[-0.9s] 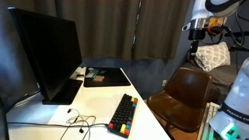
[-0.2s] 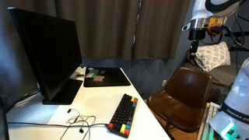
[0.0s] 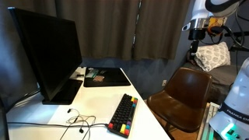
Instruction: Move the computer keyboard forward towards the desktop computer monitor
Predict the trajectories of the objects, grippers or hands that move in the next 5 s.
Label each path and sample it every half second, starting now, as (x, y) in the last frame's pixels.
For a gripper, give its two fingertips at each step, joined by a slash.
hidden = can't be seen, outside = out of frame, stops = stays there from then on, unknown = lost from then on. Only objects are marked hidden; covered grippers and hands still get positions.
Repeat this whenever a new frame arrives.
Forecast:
gripper: (191, 59)/(191, 60) (182, 59)/(184, 62) (162, 69)/(162, 75) (157, 78)/(156, 84) (158, 82)/(158, 89) (156, 95)/(156, 101) (148, 101)/(147, 102) (142, 102)/(142, 102) (138, 103)/(138, 103) (136, 101)/(136, 101) (132, 97)/(132, 97)

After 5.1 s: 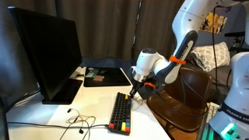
gripper: (132, 97)/(132, 97) (132, 97)/(132, 97) (132, 98)/(132, 98) (133, 97)/(133, 97) (133, 97)/(133, 97) (132, 98)/(132, 98) (132, 97)/(132, 97) (130, 97)/(130, 97) (125, 95)/(125, 95) (121, 94)/(121, 94) (126, 90)/(126, 90)

